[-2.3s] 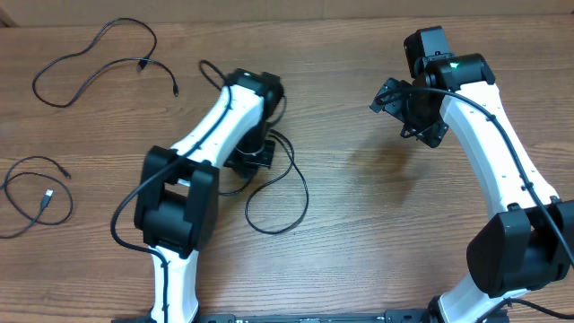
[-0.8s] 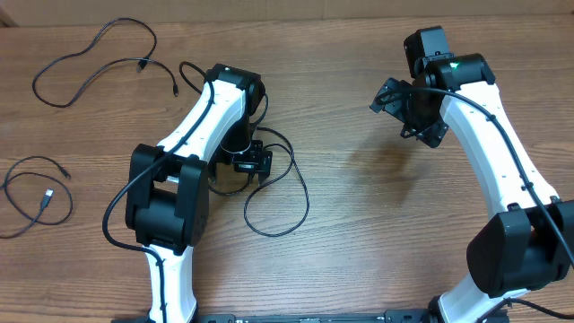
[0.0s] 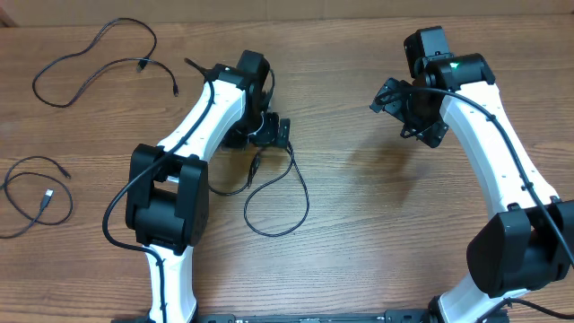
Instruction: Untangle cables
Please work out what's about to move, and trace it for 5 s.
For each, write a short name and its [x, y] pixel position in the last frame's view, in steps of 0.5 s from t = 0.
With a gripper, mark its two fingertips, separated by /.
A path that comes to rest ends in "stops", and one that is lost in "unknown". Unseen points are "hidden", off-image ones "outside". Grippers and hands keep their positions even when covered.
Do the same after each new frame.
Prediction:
robot's left gripper: [244, 149]/[283, 148] [249, 137]/[287, 136] [249, 137]/[287, 136] [249, 137]/[287, 136] [250, 166]/[289, 163] [240, 149]/[284, 151] [247, 156]/[290, 172] [242, 153]/[281, 172] [239, 168]/[274, 182] [246, 170]/[273, 184] [247, 171]/[271, 183]

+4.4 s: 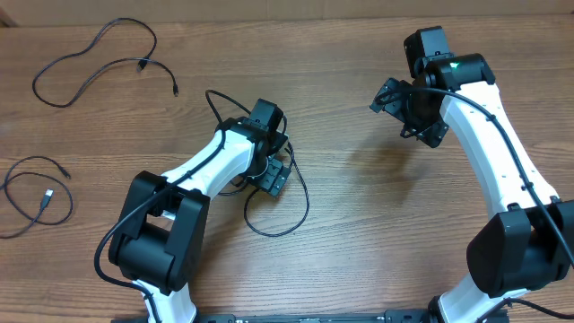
black cable with silver plug: [264, 184] [264, 185] [264, 186] [265, 187] [217, 165] [183, 164] [156, 175] [140, 182] stops
robot's left gripper: [243, 169]/[275, 185] [246, 171]/[272, 184] [255, 175]/[264, 179] [252, 183]/[252, 183] [202, 157]/[203, 157] [112, 177]/[113, 177] [110, 184]/[110, 184] [137, 194]/[149, 180] [137, 224]/[166, 189] [139, 242]/[159, 202] [131, 252]/[150, 209]

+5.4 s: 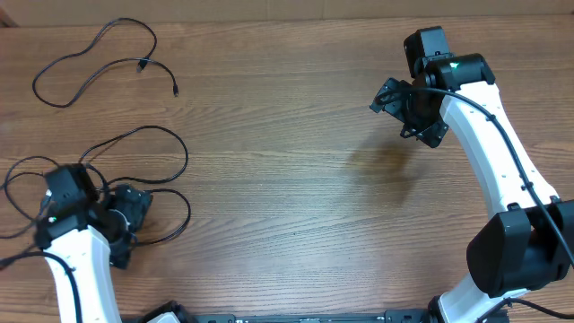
black cable with silver plug: [137, 181] [137, 181] [141, 168] [145, 156] [147, 148] stops
robot's left gripper: [129, 250]/[145, 206] [146, 253]/[153, 223] [146, 228]/[147, 223] [146, 206]/[146, 204] [139, 211]/[148, 183] [162, 193]/[182, 161] [175, 222]/[211, 205] [173, 249]/[212, 234] [174, 249]/[214, 236] [186, 262]/[231, 264] [176, 253]/[224, 262]

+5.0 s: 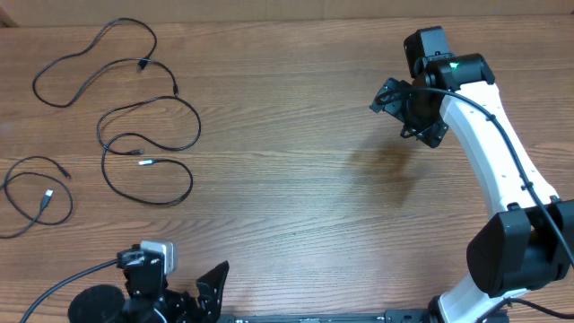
robot's left gripper: [176, 253]/[224, 262] [183, 189]/[231, 209] [173, 181]/[222, 195] [171, 184]/[218, 193] [161, 187]/[209, 191] [157, 188]/[206, 190] [151, 191]/[199, 188] stops
robot's right gripper: [380, 111]/[419, 135] [380, 111]/[419, 135] [380, 111]/[419, 135] [380, 111]/[419, 135] [380, 111]/[419, 135] [380, 112]/[419, 135] [380, 111]/[419, 135] [380, 112]/[419, 135] [380, 111]/[419, 135] [382, 111]/[422, 134] [370, 95]/[412, 113]

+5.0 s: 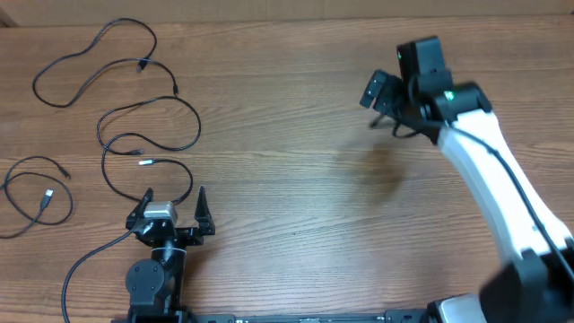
robot's right gripper: [370, 95]/[412, 113] [390, 149]/[434, 158] [426, 170]/[471, 177] [428, 176]/[476, 179] [417, 181]/[463, 179] [411, 178]/[460, 170] [405, 184]/[453, 176] [410, 182]/[459, 177] stops

